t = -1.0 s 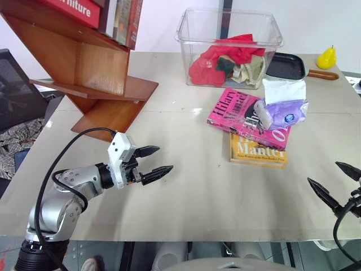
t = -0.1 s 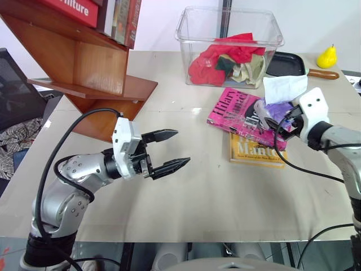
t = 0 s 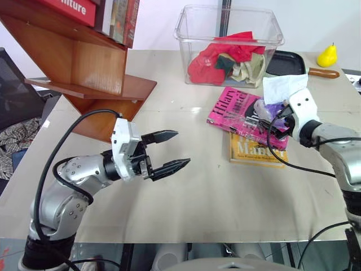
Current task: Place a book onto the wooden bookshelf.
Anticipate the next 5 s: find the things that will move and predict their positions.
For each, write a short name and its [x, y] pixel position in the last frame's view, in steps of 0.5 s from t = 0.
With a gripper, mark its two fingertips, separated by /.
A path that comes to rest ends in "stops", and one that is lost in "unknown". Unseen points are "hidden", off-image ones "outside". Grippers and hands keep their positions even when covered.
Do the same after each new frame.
purple tissue pack: [282, 104] [319, 98] [330, 138] [332, 149] [332, 149] [332, 149] [332, 149] [338, 150] [338, 150] [340, 153] [342, 156]
pink book: [250, 118] [255, 118] [250, 117] [248, 116] [248, 116] [236, 114] [231, 112] [235, 112] [235, 112] [239, 112] [243, 112]
left gripper: [178, 133]/[191, 159] [186, 136]/[197, 166] [195, 142]/[202, 173] [192, 138]/[202, 163] [187, 137]/[199, 160] [173, 142]/[188, 163] [166, 141]/[182, 159] [196, 132]/[195, 136] [230, 116]/[225, 134] [230, 115]/[227, 128] [229, 115]/[227, 123]
right gripper: [259, 121]/[276, 111] [303, 116]/[315, 106] [311, 144]/[322, 135] [296, 145]/[311, 137] [300, 134]/[302, 120] [272, 130]/[271, 116] [272, 133]/[270, 119] [280, 159]/[300, 135] [282, 183]/[306, 152] [282, 187]/[308, 157] [279, 189]/[306, 160]

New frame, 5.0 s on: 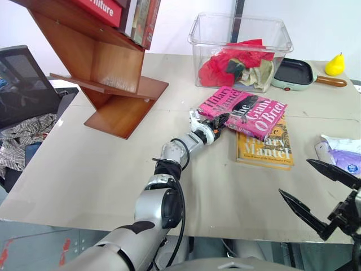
purple tissue pack: [342, 156] [340, 152] [338, 150] [334, 147] [326, 142] [333, 146] [335, 148] [332, 146] [335, 148] [338, 150] [338, 150]
pink book: [243, 112] [209, 90] [183, 38] [108, 41] [79, 37] [74, 57] [79, 70] [72, 82] [77, 81] [78, 78] [75, 77]
left gripper: [229, 115]/[227, 123] [198, 102]/[195, 103] [157, 55]/[153, 47] [86, 54]/[86, 44] [56, 52]/[56, 40] [54, 66]/[54, 56] [73, 88]/[66, 65] [83, 113]/[65, 69] [147, 112]/[138, 90] [159, 102]/[158, 99] [153, 99]/[152, 96]
right gripper: [279, 189]/[306, 160] [258, 162]/[283, 132] [272, 123]/[295, 91] [263, 125]/[279, 93] [262, 126]/[279, 93] [256, 126]/[269, 93] [254, 128]/[267, 95] [252, 130]/[263, 96] [257, 133]/[270, 99] [265, 137]/[281, 103] [267, 143]/[285, 111]

